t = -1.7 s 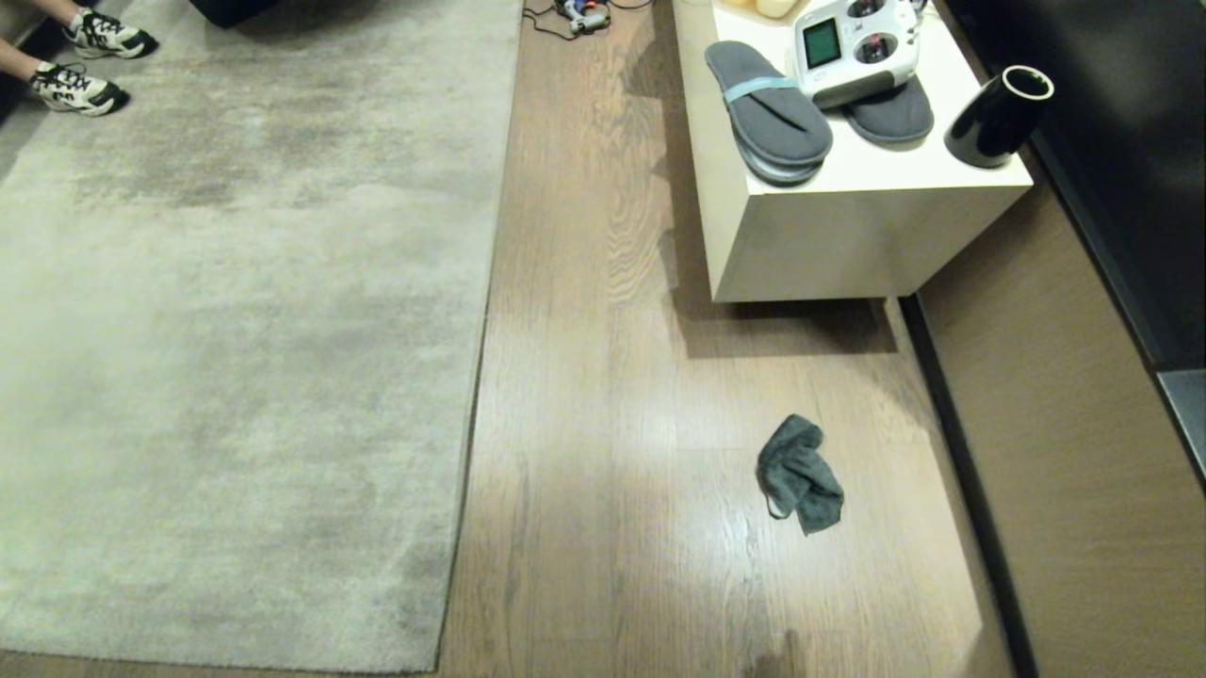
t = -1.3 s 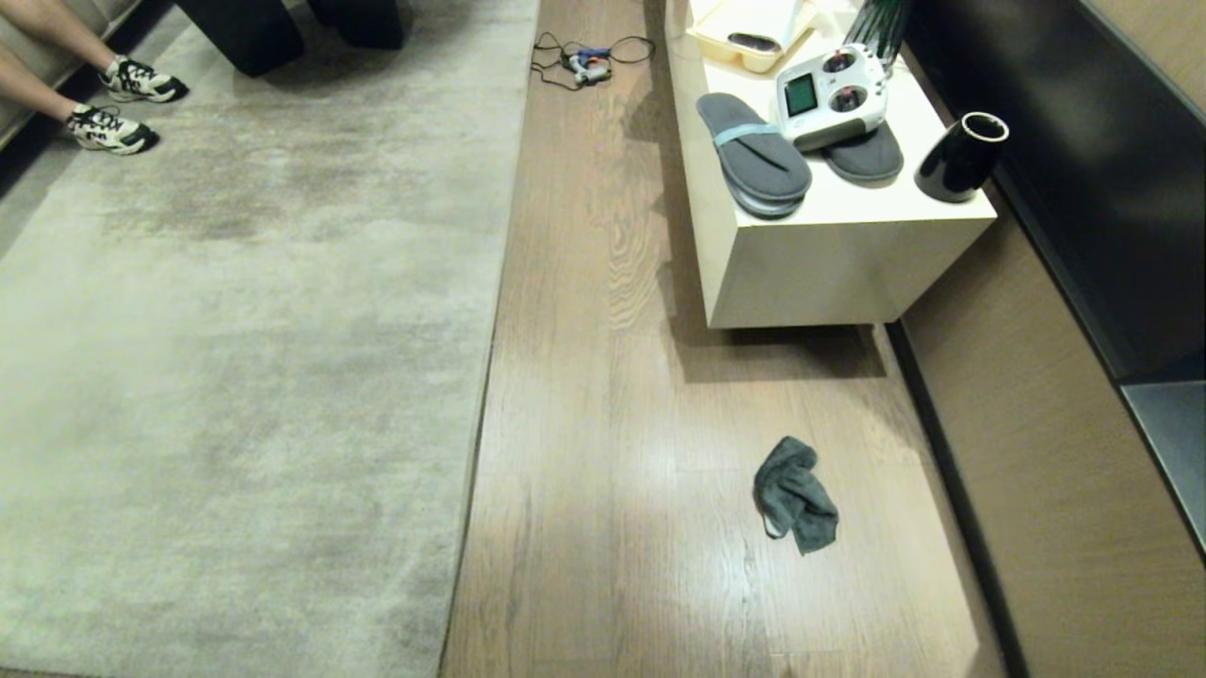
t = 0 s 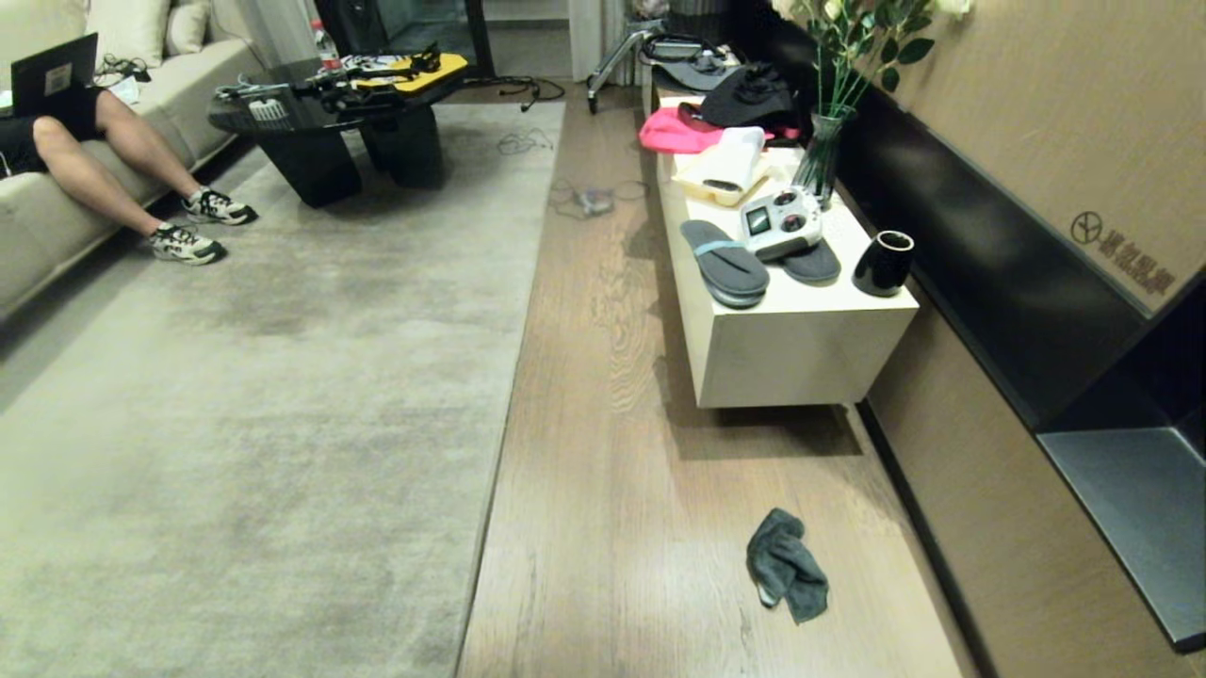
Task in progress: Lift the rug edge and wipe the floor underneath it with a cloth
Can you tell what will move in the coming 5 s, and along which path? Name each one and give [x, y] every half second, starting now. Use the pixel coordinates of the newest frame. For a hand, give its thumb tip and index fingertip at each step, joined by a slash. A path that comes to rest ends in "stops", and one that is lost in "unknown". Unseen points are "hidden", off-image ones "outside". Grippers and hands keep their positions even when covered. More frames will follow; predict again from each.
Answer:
human hand on the left: outside outside outside outside outside [9, 137]/[15, 143] [8, 137]/[13, 143] [8, 138]/[14, 144] [11, 149]/[19, 153] [27, 167]/[36, 173] [34, 190]/[43, 196]
human hand on the right: outside outside outside outside [13, 130]/[8, 137] [18, 135]/[15, 143] [19, 137]/[15, 143] [19, 138]/[15, 144] [24, 149]/[21, 154] [42, 169]/[36, 175] [53, 186]/[45, 194]

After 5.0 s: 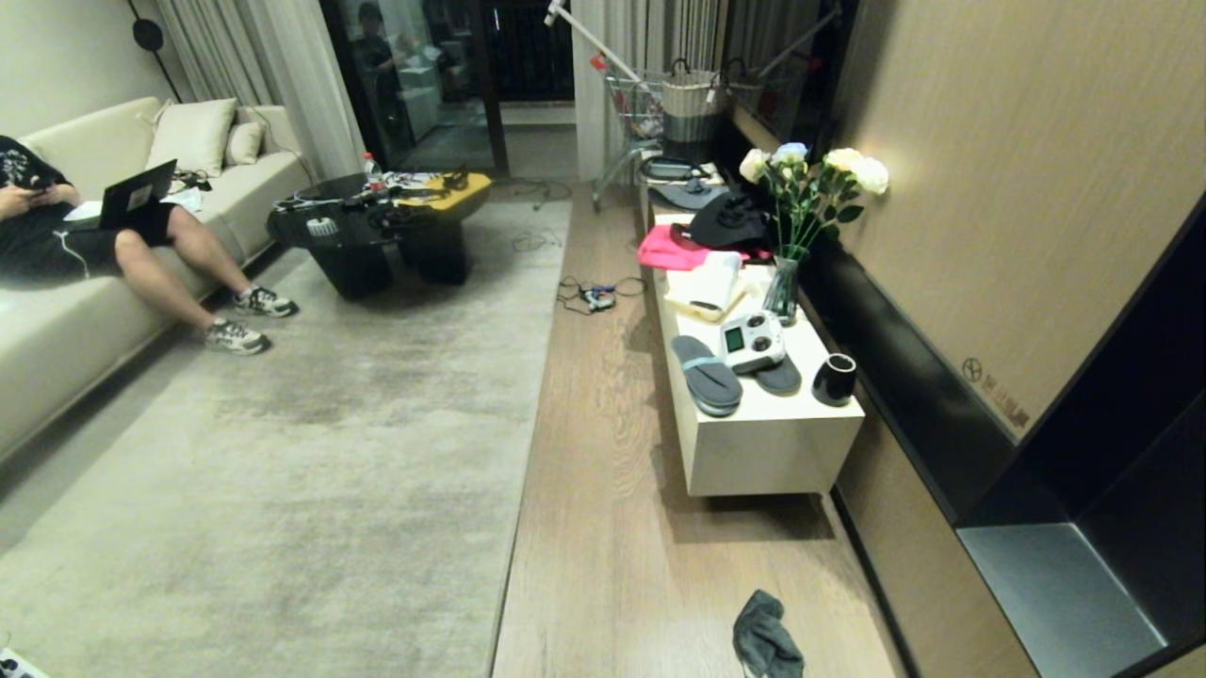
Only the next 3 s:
human hand on the left: [34, 190]/[43, 196] [41, 205]/[50, 211] [48, 220]/[57, 226] [51, 226]/[60, 231] stops
human hand on the right: [53, 186]/[45, 194] [60, 201]/[52, 208] [67, 215]/[59, 222] [70, 219]/[63, 227] stops

